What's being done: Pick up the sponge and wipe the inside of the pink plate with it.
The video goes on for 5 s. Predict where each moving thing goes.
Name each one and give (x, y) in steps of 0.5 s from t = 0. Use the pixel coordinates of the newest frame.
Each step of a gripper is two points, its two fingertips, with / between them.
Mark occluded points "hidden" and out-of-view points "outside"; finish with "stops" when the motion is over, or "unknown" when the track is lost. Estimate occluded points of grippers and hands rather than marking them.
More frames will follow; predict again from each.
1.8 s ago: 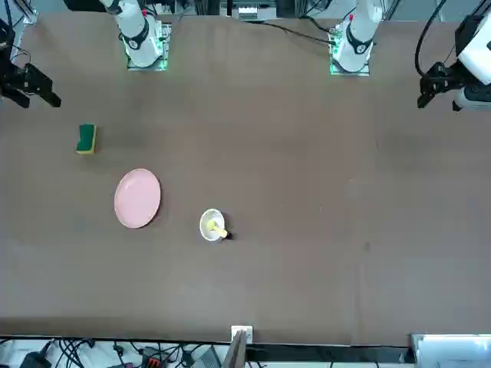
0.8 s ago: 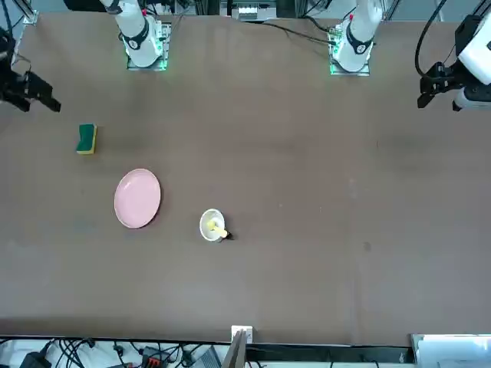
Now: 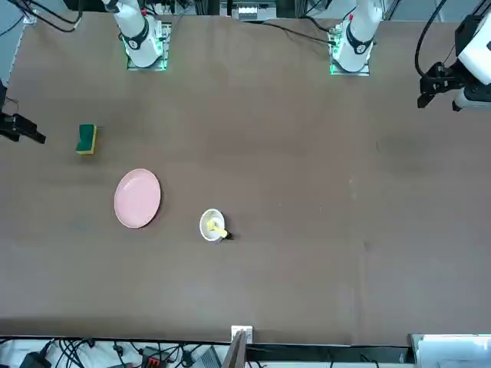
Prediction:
green and yellow sponge: (87, 139) (87, 139) (87, 139) (87, 139) (87, 139) (87, 139) (87, 139) (88, 139) (78, 141) (78, 153) (107, 176)
left gripper: (44, 141)/(18, 140) (63, 146)/(41, 145) (81, 143)/(60, 143) (87, 140)/(69, 142) (92, 138)/(77, 142) (96, 139)/(81, 141) (95, 139)/(85, 141) (93, 138)/(88, 140) (82, 138)/(78, 141) (82, 151)/(78, 154) (109, 174)/(105, 177)

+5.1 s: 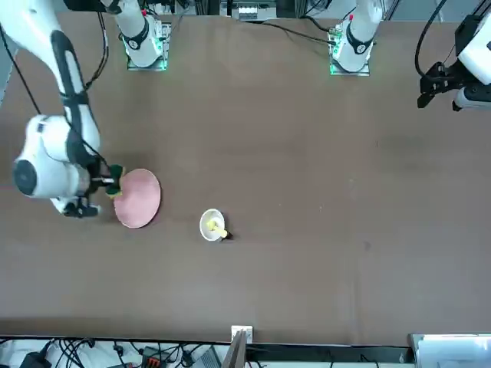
green and yellow sponge: (116, 182) (124, 184) (131, 186) (132, 188) (128, 194) (129, 202) (138, 205) (147, 204) (147, 196) (147, 188) (145, 184)
left gripper: (118, 180)/(114, 184) (126, 183)/(122, 187) (135, 186)/(130, 190) (137, 188)/(132, 192) (133, 194)/(128, 198) (134, 201)/(129, 205) (144, 204)/(138, 208) (153, 203)/(147, 207) (153, 195)/(147, 199) (153, 187)/(147, 191) (149, 183)/(144, 187)

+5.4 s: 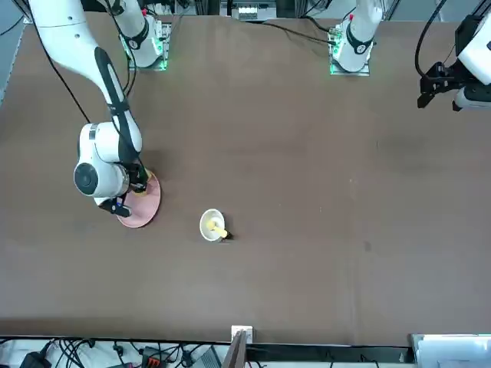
green and yellow sponge: (142, 182) (131, 184) (127, 188) (125, 193) (134, 198) (139, 198) (140, 191) (137, 183) (122, 180) (92, 168) (78, 157)
left gripper: (146, 181)/(141, 186) (135, 182)/(130, 186) (131, 187)/(126, 191) (129, 192)/(124, 196) (139, 198)/(134, 201) (144, 197)/(139, 201) (145, 190)/(140, 194) (142, 181)/(136, 186) (125, 178)/(120, 182) (94, 168)/(90, 171) (80, 157)/(77, 159)

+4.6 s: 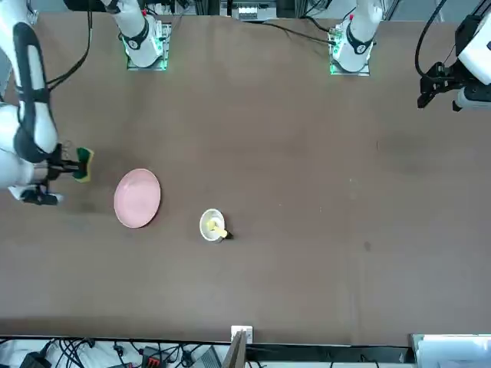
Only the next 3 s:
green and yellow sponge: (84, 165) (76, 154) stops
left gripper: (86, 165)/(82, 167) (79, 154)/(75, 156) (81, 151)/(74, 154) (75, 153)/(67, 155) (53, 158)/(37, 160) (46, 154)/(14, 158) (45, 143)/(11, 147)

